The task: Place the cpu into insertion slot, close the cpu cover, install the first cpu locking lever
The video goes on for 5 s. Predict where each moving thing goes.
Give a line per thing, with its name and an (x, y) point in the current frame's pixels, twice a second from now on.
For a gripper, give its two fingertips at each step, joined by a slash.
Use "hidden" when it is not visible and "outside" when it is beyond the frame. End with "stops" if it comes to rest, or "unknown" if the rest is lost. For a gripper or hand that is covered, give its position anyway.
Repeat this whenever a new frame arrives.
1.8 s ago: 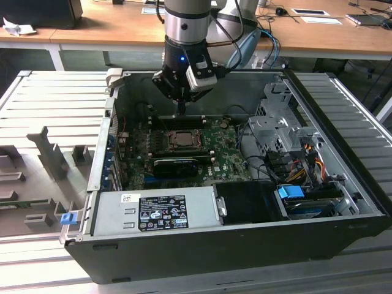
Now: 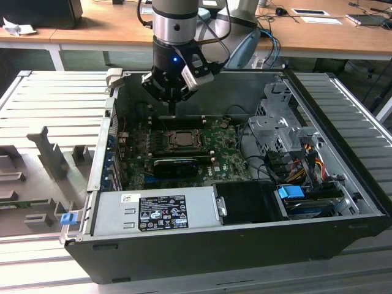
gripper: (173, 121)/(172, 121) (166, 122)/(166, 122) (160, 125)/(160, 125) (155, 128)/(155, 128) (154, 129)/(154, 129) (154, 127)/(153, 127) (153, 125)/(153, 125) (156, 125)/(156, 125) (158, 125)/(157, 125) stops

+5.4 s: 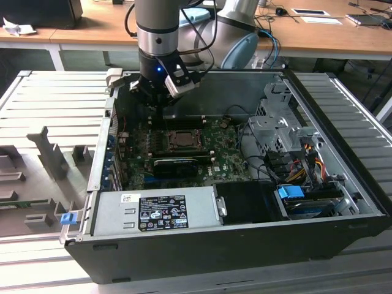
thin metal CPU locking lever: (167, 121) (167, 121) (167, 121) (168, 121) (168, 121) (170, 121) (177, 123) (181, 125) stops
gripper: (161, 125)/(160, 125) (161, 125)/(161, 125) (162, 125)/(162, 125) (163, 125)/(162, 125) (164, 125)/(164, 125) (168, 125)/(168, 125) (175, 125)/(175, 125) (175, 124)/(175, 124) (177, 127)/(176, 127) (181, 128)/(181, 128) (184, 128)/(183, 128)

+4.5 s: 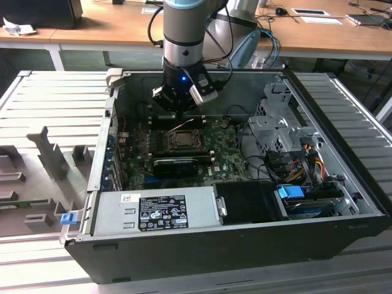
gripper: (181, 128)/(181, 128) (184, 128)/(183, 128) (184, 129)/(184, 129) (185, 129)/(185, 129) (185, 129)/(185, 129) (186, 130)/(186, 130) (188, 130)/(187, 130) (189, 131)/(189, 131) (190, 131)/(190, 131) stops

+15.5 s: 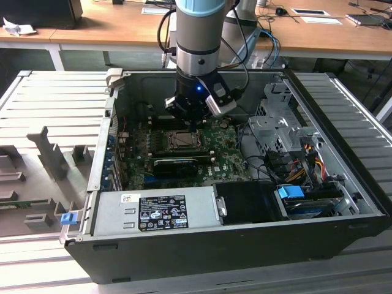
gripper: (196, 137)/(195, 137) (196, 137)/(196, 137) (197, 142)/(197, 142) (196, 147)/(196, 147) (190, 148)/(190, 148) (183, 150)/(183, 150) (181, 152)/(181, 152) (179, 153)/(179, 153) (177, 157)/(177, 157) (176, 157)/(176, 157) (174, 160)/(174, 160)

